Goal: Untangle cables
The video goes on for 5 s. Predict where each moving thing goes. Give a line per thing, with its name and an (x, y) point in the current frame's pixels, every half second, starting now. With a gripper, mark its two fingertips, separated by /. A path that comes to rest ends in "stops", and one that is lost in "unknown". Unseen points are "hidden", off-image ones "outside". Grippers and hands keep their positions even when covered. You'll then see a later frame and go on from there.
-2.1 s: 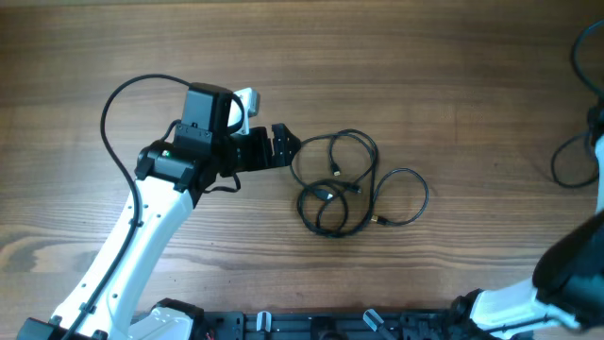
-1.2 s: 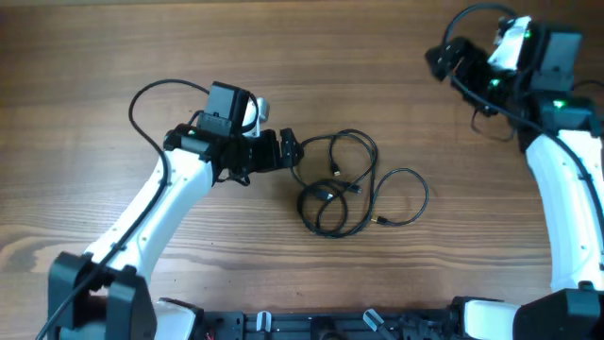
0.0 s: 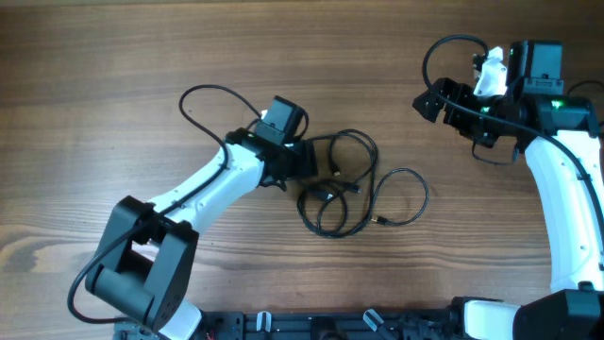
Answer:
black cable with thick plug: (338, 175) (342, 175) (304, 137) (283, 113) (291, 112) (311, 117) (326, 119) (321, 124) (310, 135) (307, 140) (307, 140)
black cable with silver plug: (366, 202) (369, 205) (326, 167) (299, 147) (315, 155) (332, 158) (323, 152) (319, 123) (319, 113) stops
robot's left gripper: (287, 170)/(315, 165) (300, 173)/(301, 173) (287, 106)/(287, 106) (258, 74)/(258, 74) (258, 73)/(258, 73) (144, 117)/(144, 117) (91, 150)/(91, 150) (182, 137)/(182, 137) (244, 141)/(269, 131) (293, 116)/(319, 103) (302, 137)/(326, 124)
robot's right gripper: (416, 103)/(453, 122) (416, 101)/(453, 119) (363, 111)/(400, 119) (301, 130)/(334, 136) (312, 125)/(317, 127) (432, 63)/(433, 64) (524, 66)/(524, 66) (442, 86)/(442, 86) (408, 84)/(440, 100) (406, 87)/(446, 108) (406, 88)/(446, 109)

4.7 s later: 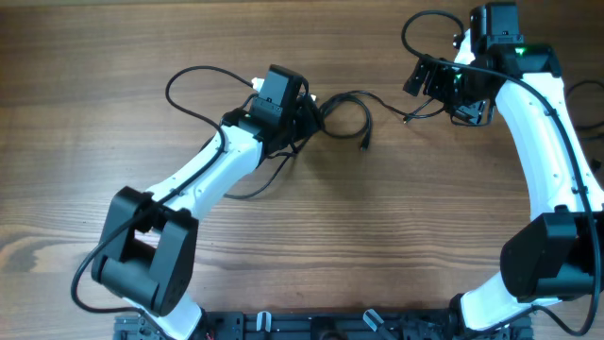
black cable with thick plug: (307, 140) (307, 140) (312, 143) (319, 152) (319, 165) (306, 158) (293, 158) (283, 169) (278, 173) (270, 159) (270, 148)
black cable with silver plug: (319, 115) (319, 115) (319, 117) (321, 125) (334, 151) (352, 164) (350, 177) (317, 189) (304, 194) stops
robot's left gripper: (297, 127)/(322, 115) (302, 139)/(325, 127) (317, 134)/(328, 127) (324, 131)/(324, 131) (339, 153)/(339, 153) (333, 129)/(333, 129) (308, 74)/(308, 74) (260, 92)/(260, 92) (192, 115)/(193, 114) (197, 120)/(199, 118) (207, 120)/(208, 119)
robot's right gripper: (406, 87)/(446, 108) (406, 89)/(447, 109) (406, 89)/(447, 109) (405, 90)/(446, 109) (365, 104)/(402, 111) (370, 126)/(385, 128) (368, 124)/(376, 126) (367, 128)/(386, 133) (298, 174)/(322, 173) (291, 183)/(291, 183) (377, 30)/(377, 30)

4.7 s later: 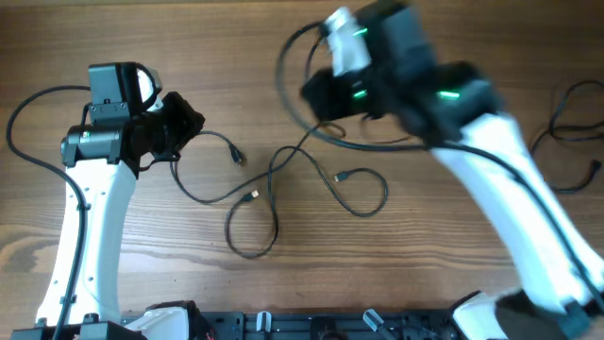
black cable with thick plug: (264, 149) (273, 147) (282, 145) (293, 143) (304, 140) (363, 140) (393, 140) (374, 131) (374, 131) (376, 134) hidden
black cable with silver plug: (299, 195) (305, 195) (310, 195) (296, 174) (254, 122) (200, 127) (210, 128) (210, 130) stops
robot's left gripper: (200, 120)/(202, 118) (252, 143)/(266, 141) (272, 183)/(291, 184) (287, 173)/(291, 173) (252, 111)/(252, 111) (175, 106)/(175, 106) (178, 107)/(179, 107) (179, 107)/(179, 107) (179, 109)/(180, 109) stops
robot's right gripper: (306, 87)/(307, 87) (382, 39)/(382, 39) (379, 50)/(380, 50) (380, 55)/(380, 55) (379, 77)/(379, 77) (568, 19)/(569, 19) (357, 121)/(370, 121) (341, 172)/(369, 170) (404, 151)/(439, 161) (400, 175)/(407, 177) outside

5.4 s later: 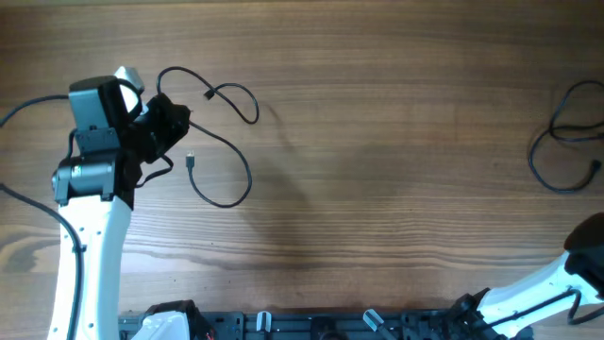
black cable with silver plug: (214, 132) (244, 139) (301, 158) (325, 168) (324, 169) (324, 169) (323, 167) (321, 163) (374, 154) (440, 144) (506, 134)
robot's left gripper: (186, 111)/(186, 111) (225, 116)/(226, 116) (298, 147)/(299, 146) (286, 159)/(317, 144) (182, 137)/(214, 110) (168, 148)/(199, 117) (170, 148)/(201, 118) (170, 148)/(201, 118) (170, 148)/(201, 118) (170, 148)/(201, 118) (187, 130)/(223, 108)
robot's right gripper: outside outside (421, 33)/(463, 51) (408, 39)/(453, 54) (357, 67)/(403, 74) (300, 121)/(321, 135) (289, 109)/(304, 122) (287, 115)/(292, 119) (329, 66)/(329, 67) (602, 48)/outside (508, 15)/(539, 43)

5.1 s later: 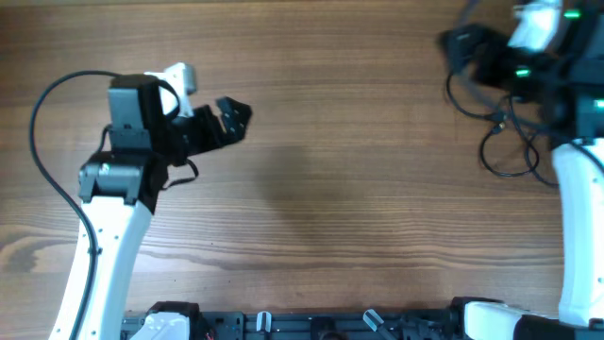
black cable with silver plug: (519, 132) (528, 129) (536, 126) stops
robot's left gripper: (208, 122)/(248, 110) (221, 125)/(266, 125) (221, 124)/(265, 125) (221, 125)/(265, 125) (221, 125)/(265, 125) (221, 125)/(265, 125) (221, 125)/(265, 125) (186, 155)/(233, 157) (167, 167)/(216, 171) (172, 180)/(219, 181) (172, 180)/(219, 181)
robot's right gripper: (435, 41)/(476, 52) (374, 115)/(426, 105) (374, 117)/(427, 107) (389, 86)/(446, 74) (423, 151)/(479, 137) (414, 177)/(465, 164) (406, 184)/(454, 172) stops

